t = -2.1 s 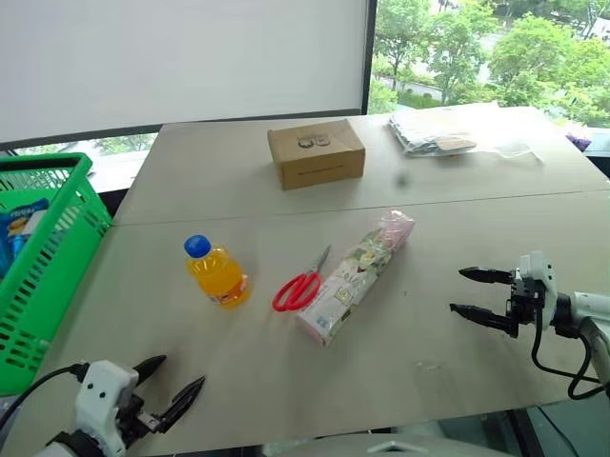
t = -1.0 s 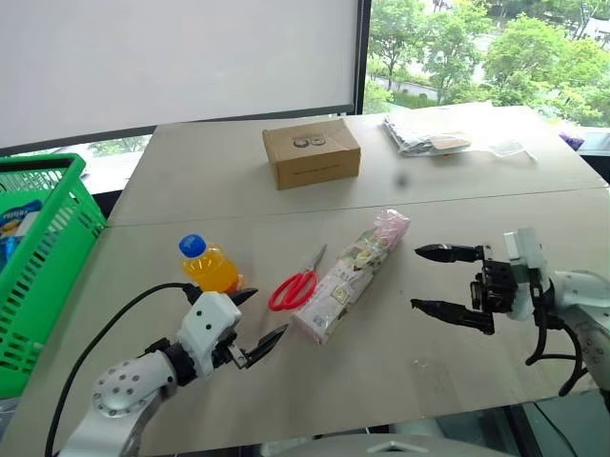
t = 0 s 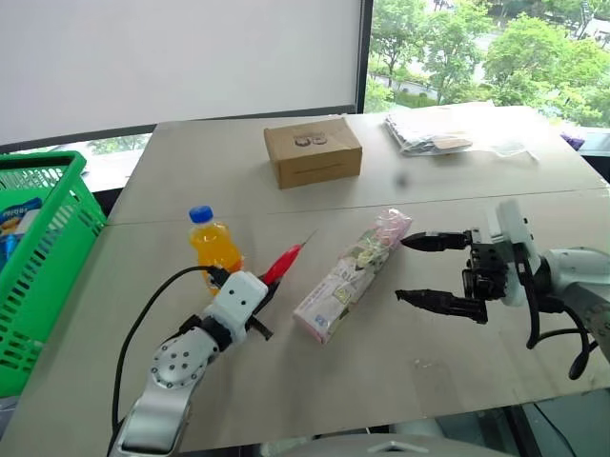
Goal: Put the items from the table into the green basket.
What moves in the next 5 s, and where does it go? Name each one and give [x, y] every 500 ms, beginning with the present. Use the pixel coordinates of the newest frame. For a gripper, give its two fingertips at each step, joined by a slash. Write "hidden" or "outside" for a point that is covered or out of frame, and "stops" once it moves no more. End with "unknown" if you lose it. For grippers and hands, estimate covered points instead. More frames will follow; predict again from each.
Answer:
red-handled scissors: [283, 264] [265, 229] [247, 208] [230, 187] [239, 193] [244, 192] [246, 191] [249, 191] [260, 189] [259, 190] [244, 194]
orange drink bottle: [215, 250] [220, 243] [224, 241] [228, 239] [227, 240] [229, 238] [177, 197] [73, 116] hidden hidden hidden
left gripper: [274, 274]/[281, 280] [244, 223]/[263, 226] [211, 181]/[242, 179] [177, 139]/[221, 132] [192, 197]/[233, 195] [204, 229]/[242, 230] [160, 206]/[200, 208] [63, 135]/[109, 138] outside [58, 164]/[106, 167] [233, 231]/[256, 270]
right gripper: [400, 241]/[396, 293] [396, 226]/[388, 275] [393, 211]/[380, 258] [389, 197]/[373, 242] [390, 201]/[373, 244] [390, 203]/[373, 246] [388, 201]/[371, 243] [377, 194]/[364, 240] [357, 192]/[356, 242] [370, 200]/[367, 247] [402, 228]/[404, 271]

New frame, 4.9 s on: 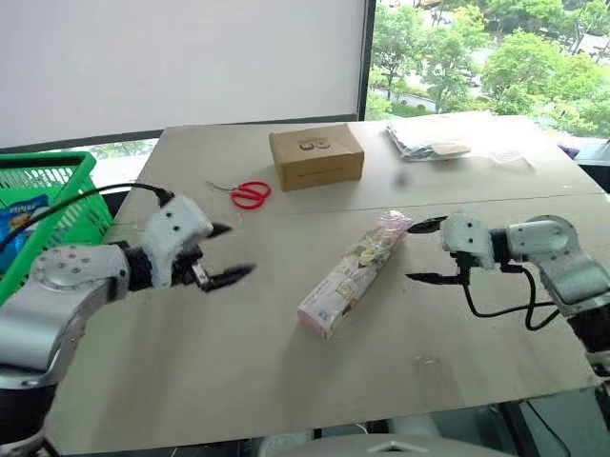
long pink package: [354, 276] [347, 277] [343, 266] [313, 232] [298, 198] [291, 185] [286, 182] [285, 186] hidden hidden hidden
left gripper: [233, 228]/[256, 266] [233, 247]/[254, 288] [237, 240]/[262, 282] [246, 209]/[273, 247] [243, 156]/[267, 191] [246, 141]/[275, 171] [252, 152]/[276, 160] [262, 152]/[280, 160] outside outside outside
right gripper: [407, 230]/[406, 275] [383, 216]/[396, 253] [377, 225]/[384, 236] [366, 216]/[367, 228] [349, 220]/[347, 228] [336, 226]/[334, 231] [326, 206]/[321, 226] [321, 175]/[312, 214] [327, 165]/[322, 203] [332, 155]/[331, 192] [334, 151]/[332, 187]

